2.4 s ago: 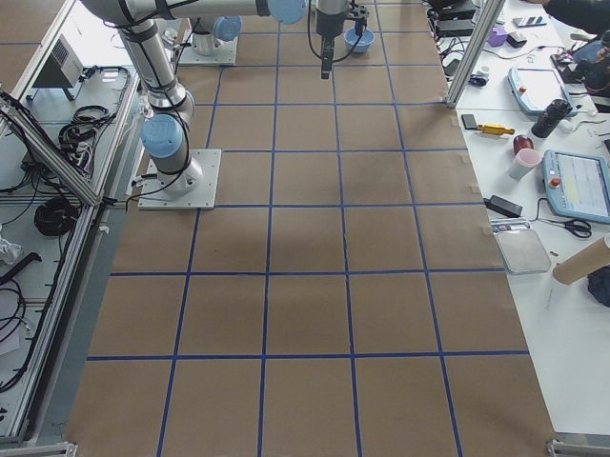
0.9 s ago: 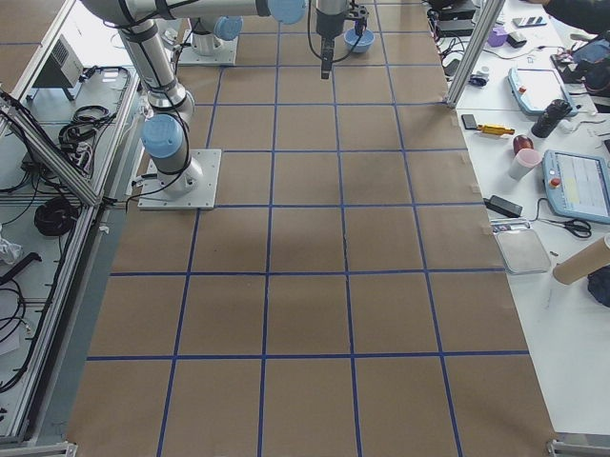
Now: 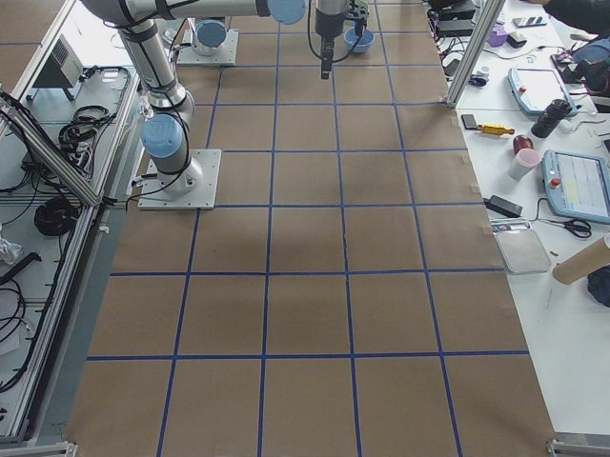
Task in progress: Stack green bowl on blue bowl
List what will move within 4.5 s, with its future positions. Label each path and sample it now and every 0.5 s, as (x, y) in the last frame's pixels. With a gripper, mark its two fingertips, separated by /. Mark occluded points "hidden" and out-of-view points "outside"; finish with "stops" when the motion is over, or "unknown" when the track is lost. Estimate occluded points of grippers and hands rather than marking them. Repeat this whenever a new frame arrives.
green bowl: (355, 10) (361, 18) (366, 24) (363, 29) (360, 35) stops
right gripper: (352, 5)/(351, 3) (358, 12)/(357, 10) (363, 20)/(362, 17) (361, 24)/(360, 21) (359, 30)/(357, 26) outside outside outside outside outside

